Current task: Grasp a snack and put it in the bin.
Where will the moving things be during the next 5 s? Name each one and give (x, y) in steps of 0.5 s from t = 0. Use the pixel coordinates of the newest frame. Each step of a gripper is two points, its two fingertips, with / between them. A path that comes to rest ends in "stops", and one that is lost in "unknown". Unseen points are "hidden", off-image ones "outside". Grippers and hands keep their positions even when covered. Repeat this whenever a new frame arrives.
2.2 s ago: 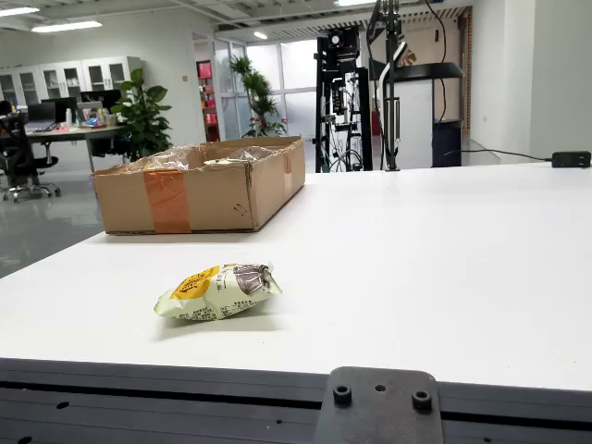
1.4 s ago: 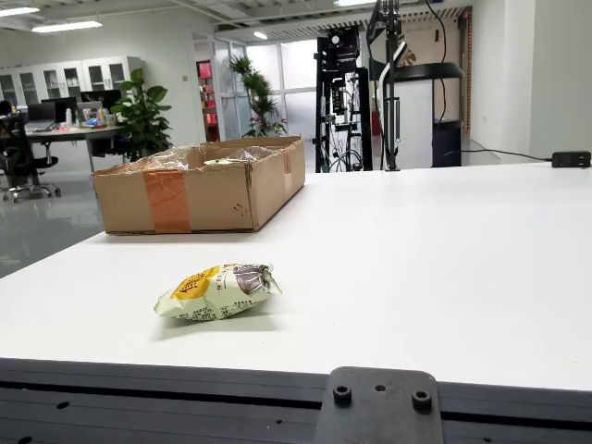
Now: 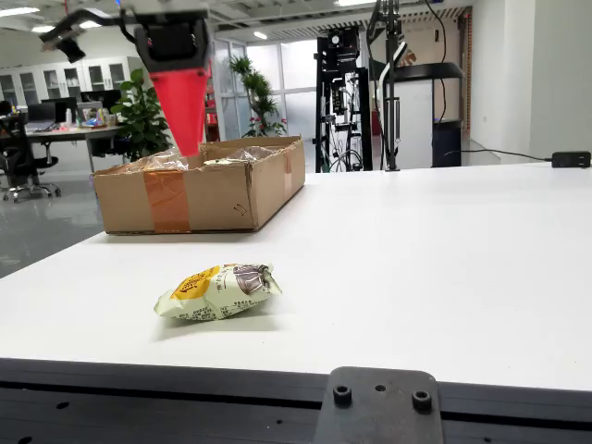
green and yellow snack packet: (218, 292) (218, 292) (218, 292) (218, 292) (220, 292) (223, 261) (191, 142) (186, 86) (188, 68) (217, 127) (235, 163)
gripper with red fingers: (190, 154)/(198, 142) (218, 201)/(221, 183) (219, 253)/(223, 229) (213, 289)/(217, 263) (221, 321)/(225, 299) (225, 285)/(228, 269) (196, 162)/(200, 153) (191, 105)/(196, 97) (193, 87)/(199, 82) (208, 89)/(217, 75) (216, 91)/(228, 71)

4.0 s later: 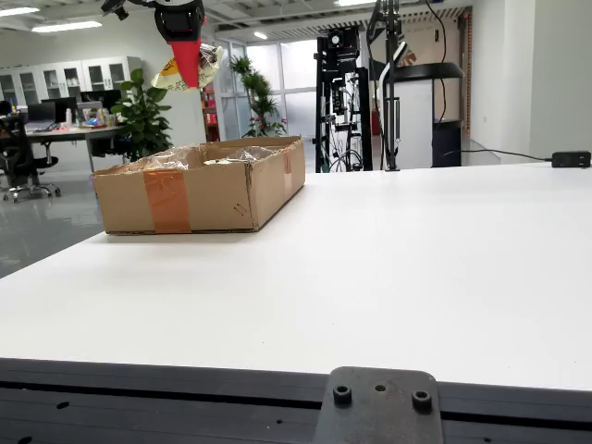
green and yellow snack packet: (188, 68) (217, 127) (235, 163) stops
gripper with red fingers: (193, 87)/(199, 82) (208, 89)/(217, 75) (216, 91)/(228, 71) outside outside outside outside (224, 8)/(228, 2) (216, 14)/(224, 7) (233, 9)/(239, 2) (236, 6)/(241, 1)

